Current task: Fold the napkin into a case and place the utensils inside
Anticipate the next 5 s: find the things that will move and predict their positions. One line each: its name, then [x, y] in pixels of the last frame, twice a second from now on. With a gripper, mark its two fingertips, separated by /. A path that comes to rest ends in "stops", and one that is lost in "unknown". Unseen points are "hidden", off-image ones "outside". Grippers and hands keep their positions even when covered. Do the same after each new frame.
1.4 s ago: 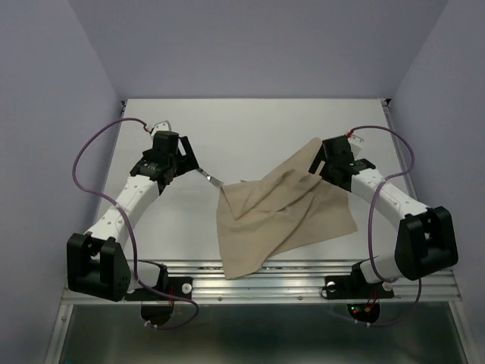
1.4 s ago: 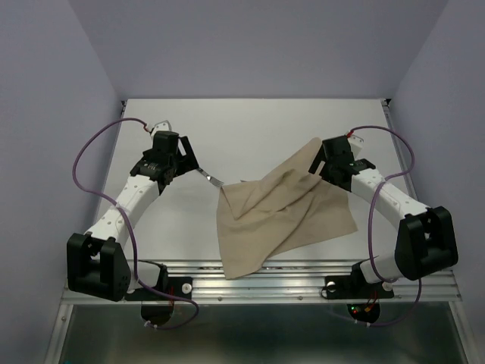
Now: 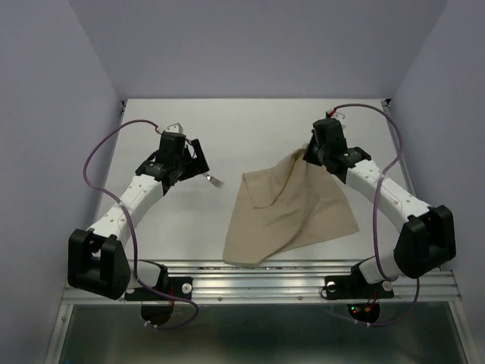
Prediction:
beige cloth napkin: [288, 209] [304, 202] [320, 195] [330, 190] stops
green-handled knife: hidden hidden hidden [277, 194] [273, 192] [268, 191] [248, 182] [218, 169] [208, 164] stops
robot's left gripper: [183, 174]/[206, 166] [189, 180]/[211, 173] [193, 185]/[214, 178] [192, 184]/[213, 177] [189, 185]/[210, 178] [182, 182]/[202, 173] [166, 187]/[186, 176] [166, 191]/[186, 180] [185, 176]/[206, 168] [224, 172]/[243, 167] [223, 172]/[243, 168]
robot's right gripper: [308, 152]/[308, 152] [357, 99]/[357, 99] [348, 130]/[365, 137] [290, 160]/[308, 161] [279, 189]/[292, 190] [276, 186]/[280, 186] [234, 170]/[235, 170] [197, 157]/[210, 155] [259, 132]/[279, 134] [310, 172]/[333, 179] [305, 172]/[305, 172]

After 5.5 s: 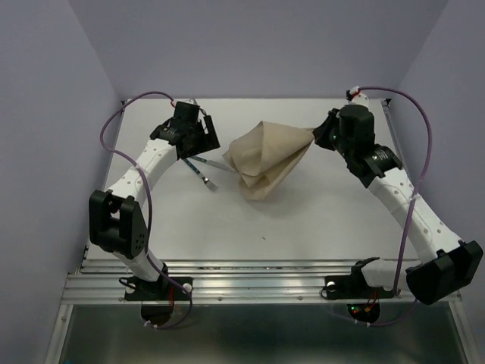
beige cloth napkin: [267, 156] [274, 190] [274, 190] [274, 190] [274, 190] [273, 190] [272, 189] [270, 189] [275, 162] [285, 115] [286, 131]
robot's left gripper: [197, 153]/[217, 146] [216, 162]/[236, 158] [232, 172]/[249, 170] [235, 165]/[248, 165] [238, 169]/[247, 169] [245, 170]/[245, 170] [244, 158]/[244, 158] [247, 155]/[247, 155] [244, 152]/[244, 152] [230, 58]/[230, 58] [233, 101]/[233, 101]
robot's right gripper: [316, 129]/[316, 129] [323, 161]/[338, 168] [296, 195]/[311, 199] [297, 194]/[312, 199] [297, 194]/[312, 199] [298, 194]/[313, 198] [299, 193]/[314, 198] [293, 203]/[307, 205] [308, 189]/[308, 189] [349, 68]/[349, 68] [356, 121]/[357, 121]

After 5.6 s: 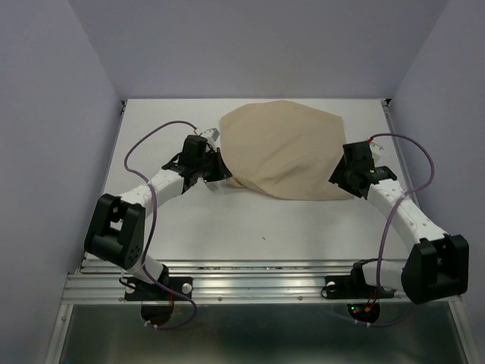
beige cloth napkin: [286, 150] [286, 149] [286, 149] [286, 149] [286, 148] [286, 147] [294, 129] [309, 127] [315, 159] [297, 187] [291, 173]
robot's left gripper: [230, 174]/[230, 174] [228, 170]/[228, 170] [228, 170]/[228, 170] [227, 170]/[227, 170] [227, 169]/[227, 169] [226, 169]/[226, 169] [217, 100]/[217, 100] [202, 72]/[202, 72] [189, 85]/[189, 85] [225, 110]/[225, 110] [227, 104]/[227, 104]
robot's right gripper: [337, 180]/[352, 188] [343, 198]/[353, 208] [342, 190]/[350, 197] [346, 190]/[351, 194] [348, 187]/[354, 193] [351, 189]/[351, 189] [394, 106]/[394, 106] [454, 72]/[454, 72] [466, 99]/[466, 99] [387, 132]/[387, 132] [359, 126]/[359, 126]

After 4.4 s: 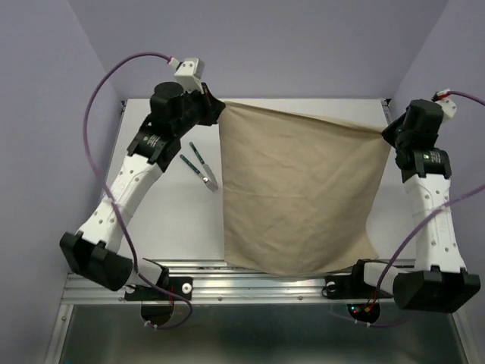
beige cloth napkin: [299, 190] [292, 174] [289, 166] [289, 180] [289, 190] [289, 193] [288, 189] [289, 177] [289, 179] [289, 190] [290, 193]
robot's left gripper: [221, 102]/[221, 102] [227, 107]/[227, 107] [224, 100]/[224, 100] [218, 129]/[218, 129] [224, 171]/[224, 171] [221, 184]/[221, 184] [225, 157]/[225, 157] [227, 109]/[227, 109] [226, 124]/[226, 124] [219, 161]/[219, 161] [219, 179]/[219, 179]
robot's right gripper: [396, 127]/[396, 127] [363, 130]/[363, 130] [353, 121]/[353, 121] [357, 152]/[357, 152] [363, 176]/[363, 176] [361, 192]/[361, 192] [363, 184]/[363, 184] [360, 135]/[360, 135] [357, 139]/[357, 139] [360, 174]/[360, 174] [358, 194]/[358, 194]

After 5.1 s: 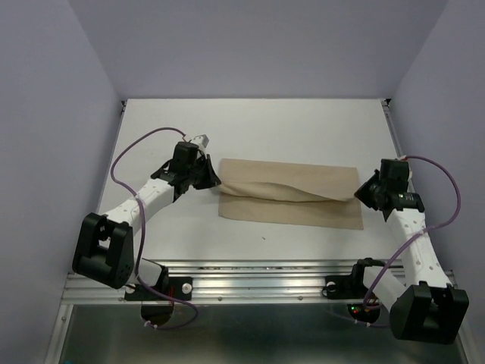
beige cloth napkin: [290, 193] [290, 195] [292, 196] [290, 195] [289, 195] [291, 189] [286, 187] [277, 187] [268, 187] [274, 183] [283, 178]
green-handled knife: hidden hidden hidden [204, 165] [204, 165] [204, 165] [202, 165] [195, 166] [189, 167] stops
green-handled fork: hidden hidden hidden [199, 173] [199, 173] [199, 173] [197, 174] [190, 176] [184, 178] stops
robot's left gripper: [219, 181]/[219, 181] [223, 183]/[223, 183] [222, 187]/[222, 187] [212, 185]/[229, 182] [232, 175]/[244, 173] [235, 173]/[247, 171] [216, 173]/[227, 169] [200, 175]/[210, 170] [198, 181]/[210, 176] [222, 167]/[233, 164] [216, 154]/[230, 151]
robot's right gripper: [358, 194]/[358, 194] [362, 197]/[362, 197] [363, 200]/[364, 201] [359, 193]/[369, 204] [345, 193]/[353, 202] [343, 185]/[351, 193] [339, 183]/[346, 190] [313, 181]/[321, 187] [315, 179]/[324, 185] [334, 178]/[343, 184] [338, 166]/[347, 172]

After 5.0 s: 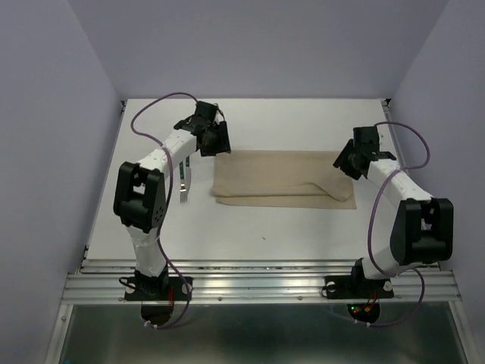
beige cloth napkin: [283, 178] [283, 178] [283, 178] [283, 178] [283, 178] [283, 178] [283, 178] [283, 178] [284, 175] [286, 159] [285, 157]
robot's left gripper: [216, 154]/[230, 151] [211, 190]/[220, 187] [215, 186]/[222, 184] [212, 188]/[221, 185] [217, 187]/[217, 187] [218, 186]/[218, 186] [218, 186]/[218, 186] [218, 185]/[218, 185] [221, 149]/[221, 149] [221, 103]/[221, 103] [219, 103]/[219, 103]
robot's right gripper: [338, 166]/[347, 172] [337, 181]/[347, 187] [339, 186]/[349, 192] [341, 194]/[352, 201] [342, 200]/[353, 207] [339, 199]/[349, 206] [340, 196]/[347, 201] [343, 197]/[343, 197] [358, 169]/[358, 169] [358, 125]/[358, 125] [352, 119]/[352, 119]

